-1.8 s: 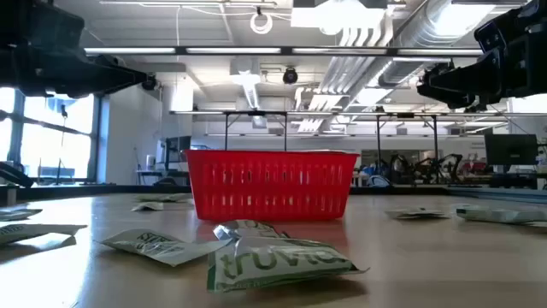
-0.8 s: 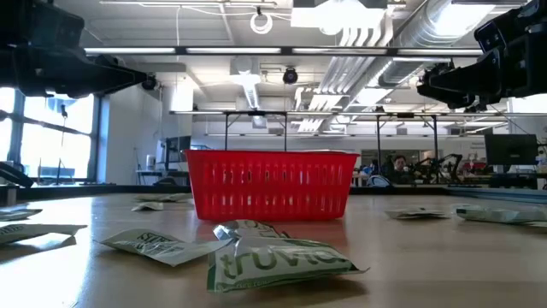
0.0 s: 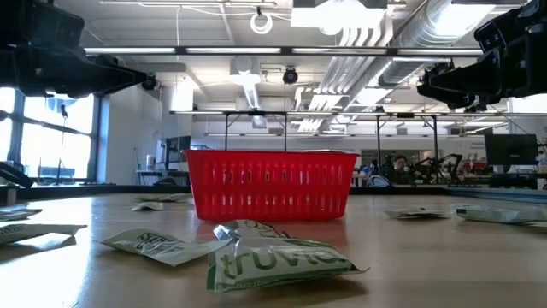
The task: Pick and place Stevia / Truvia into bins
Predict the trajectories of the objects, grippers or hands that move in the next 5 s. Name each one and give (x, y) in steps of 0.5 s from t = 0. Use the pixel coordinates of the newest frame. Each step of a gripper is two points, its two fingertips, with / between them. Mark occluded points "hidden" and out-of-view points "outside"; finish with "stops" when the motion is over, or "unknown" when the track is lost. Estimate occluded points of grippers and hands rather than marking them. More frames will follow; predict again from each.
robot's left gripper: (147, 75)/(132, 75) (147, 75)/(132, 75) (147, 75)/(132, 75) (148, 64)/(134, 45) (145, 35)/(132, 4) (150, 46)/(142, 17) (148, 44)/(138, 14) (148, 55)/(140, 24) (150, 74)/(145, 45) (148, 76)/(143, 46) (145, 97)/(143, 68)
robot's right gripper: (430, 85)/(416, 92) (430, 85)/(416, 92) (430, 85)/(416, 92) (430, 86)/(416, 92) (430, 87)/(416, 91) (417, 42)/(415, 70) (415, 48)/(414, 78) (394, 58)/(400, 92) (529, 145)/(525, 156) outside outside/(528, 193)

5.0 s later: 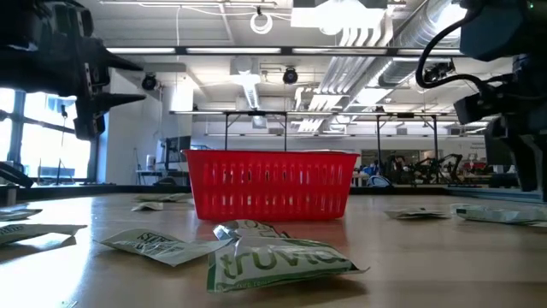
white and green sweetener packet: hidden hidden hidden hidden (365, 116) (321, 133) (282, 181) (275, 205) stops
robot's left gripper: (145, 97)/(143, 68) (144, 100)/(142, 72) (144, 100)/(142, 72) (144, 100)/(142, 72) (144, 100)/(142, 72) (144, 100)/(142, 71) (141, 98)/(139, 68) (133, 139)/(144, 121) (143, 173)/(155, 171) (137, 196)/(147, 197) (155, 194)/(163, 195)
robot's right gripper: outside/(528, 193) outside outside outside (413, 154)/(413, 154) (304, 128)/(304, 129) (296, 126)/(305, 134) (377, 140)/(379, 135) (391, 143)/(393, 133) (411, 149)/(421, 138) (427, 157)/(443, 148)

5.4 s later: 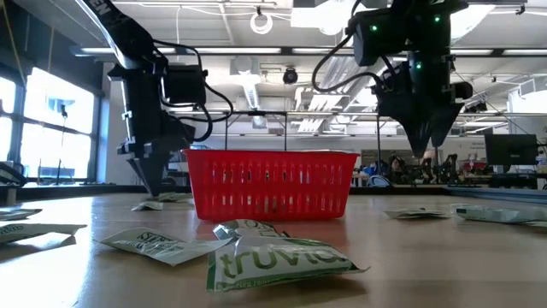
robot's left gripper: (159, 193)/(160, 193) (173, 173)/(173, 173) (186, 148)/(189, 147) (173, 167)/(187, 168) (182, 188)/(189, 188) (184, 191)/(190, 191) (178, 197)/(187, 198) (179, 196)/(179, 196) (178, 179)/(183, 178) (154, 180)/(161, 181) (153, 187)/(167, 192)
robot's right gripper: (420, 156)/(436, 147) (419, 155)/(430, 145) (453, 180)/(458, 168) (447, 208)/(456, 201) (418, 185)/(433, 182) stops

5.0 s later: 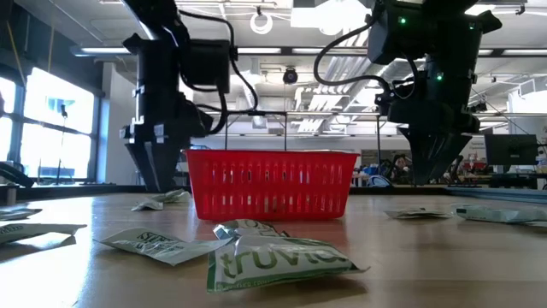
white and green sweetener packet: (169, 197) (169, 193) (161, 186) (153, 189) (145, 198) (148, 197) (150, 196) (173, 169) (239, 133) (289, 205) (289, 205)
white sweetener packet: (148, 206) (148, 206) (148, 206) (148, 206) (148, 206) (155, 204) (163, 202) (179, 204) stops
robot's left gripper: (153, 187)/(167, 192) (155, 197)/(158, 200) (151, 187)/(151, 187) (177, 150)/(178, 150) (158, 157)/(178, 153) (148, 198)/(167, 202) (163, 203)/(168, 204) (194, 172)/(195, 172) (261, 121)/(263, 119) (257, 137)/(277, 118) (232, 88)/(251, 66)
robot's right gripper: (419, 184)/(433, 181) (419, 184)/(434, 181) (419, 184)/(433, 181) (448, 188)/(445, 181) (441, 184)/(442, 182) (452, 184)/(458, 183) (447, 184)/(451, 181) (438, 184)/(441, 180) (481, 186)/(484, 182) outside (489, 210)/(494, 206)

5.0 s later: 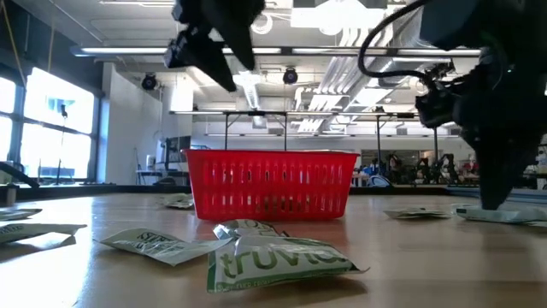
white sweetener packet: (475, 210) (475, 204) (383, 147) (299, 165) (284, 203) stops
white and green sweetener packet: hidden hidden hidden hidden hidden hidden hidden hidden (162, 99) (237, 123) (248, 189)
robot's left gripper: (232, 88)/(251, 66) (206, 44)/(217, 25) (120, 51)/(127, 42) (11, 76)/(19, 64) outside outside outside outside (176, 98)/(175, 97) (252, 123)/(252, 121) (230, 134)/(236, 111)
robot's right gripper: (489, 210)/(494, 206) (491, 236)/(490, 231) (368, 119)/(368, 119) (281, 132)/(288, 139) (323, 102)/(334, 110) (363, 113)/(362, 113) (365, 120)/(363, 114) (379, 112)/(375, 100) (437, 137)/(436, 132) (458, 116)/(469, 122) (520, 137)/(491, 139)

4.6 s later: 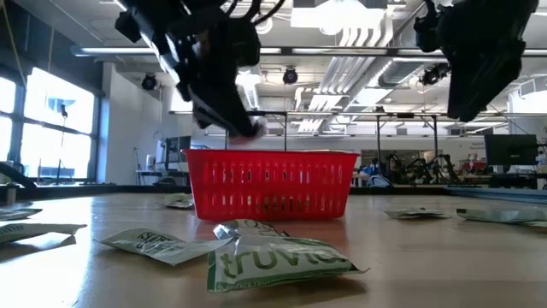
white and green sweetener packet: (248, 133) (248, 204) stops
white sweetener packet: hidden hidden hidden hidden hidden hidden (316, 120) (292, 199) stops
robot's left gripper: (254, 137)/(254, 132) (215, 131)/(220, 104) (177, 133)/(181, 109) (174, 134)/(179, 109) (173, 135)/(178, 110) (161, 135)/(167, 106) (89, 115)/(95, 86) outside outside (27, 194)/outside (30, 208)/(1, 217)
robot's right gripper: (451, 118)/(462, 123) outside/(519, 142) outside outside outside outside (352, 112)/(352, 113) (294, 127)/(300, 131) (366, 134)/(358, 134) (442, 133)/(428, 133) (459, 108)/(461, 112)

